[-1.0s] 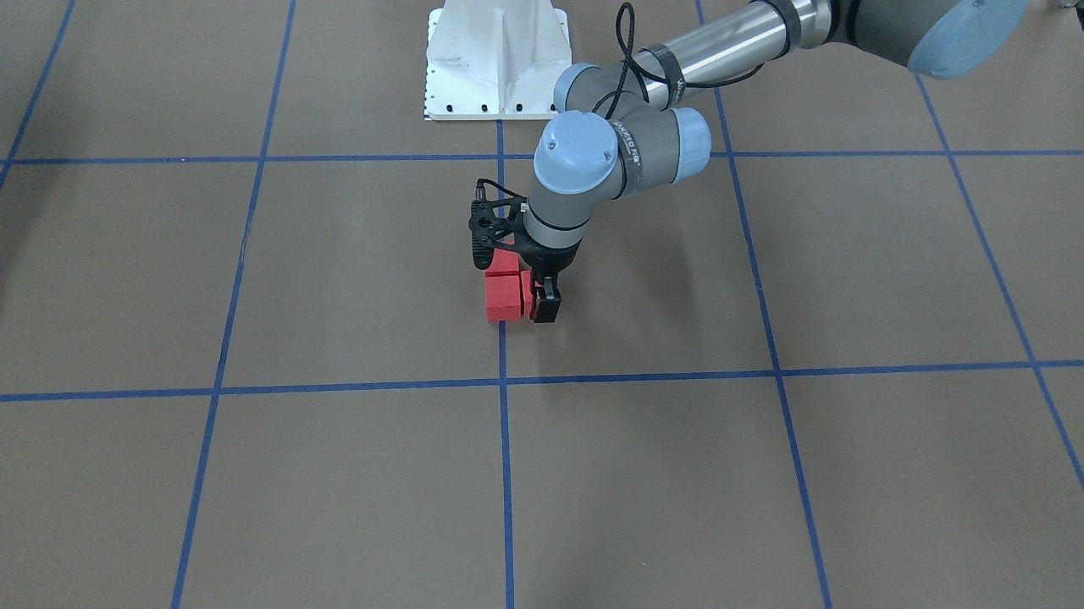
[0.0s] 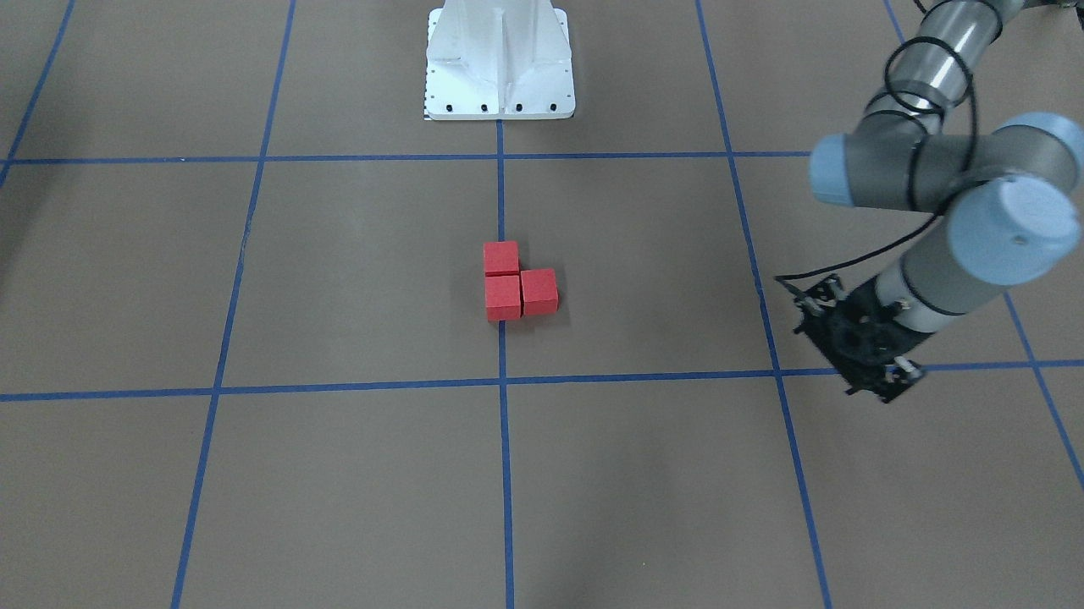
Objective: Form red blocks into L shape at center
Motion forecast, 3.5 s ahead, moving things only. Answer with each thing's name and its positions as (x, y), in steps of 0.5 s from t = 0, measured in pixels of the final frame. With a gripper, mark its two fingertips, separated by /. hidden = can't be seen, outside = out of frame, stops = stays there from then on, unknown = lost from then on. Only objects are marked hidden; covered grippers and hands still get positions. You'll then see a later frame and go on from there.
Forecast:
robot's left gripper: (842, 388)/(797, 332) outside/(1066, 299) outside outside outside outside outside outside

